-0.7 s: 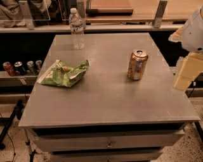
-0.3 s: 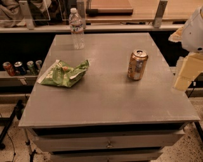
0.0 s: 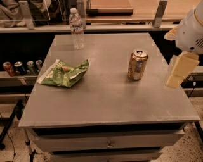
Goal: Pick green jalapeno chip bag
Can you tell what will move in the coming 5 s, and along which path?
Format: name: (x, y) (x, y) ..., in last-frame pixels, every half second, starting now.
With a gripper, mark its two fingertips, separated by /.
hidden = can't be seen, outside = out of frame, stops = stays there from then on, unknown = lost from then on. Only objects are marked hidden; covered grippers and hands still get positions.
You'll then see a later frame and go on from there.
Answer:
green jalapeno chip bag: (63, 74) (63, 74) (63, 74) (63, 74) (63, 74) (63, 74) (63, 74) (63, 74) (63, 74) (63, 74) (64, 69)
robot gripper with yellow fingers: (170, 88)/(165, 37) (146, 81)/(144, 34) (125, 77)/(123, 31) (108, 81)/(105, 37) (98, 84)/(94, 42) (91, 87)/(87, 47) (85, 90)/(80, 52) (80, 90)/(75, 56) (76, 84)/(73, 64) (73, 78)/(72, 69) (74, 71)/(74, 63)

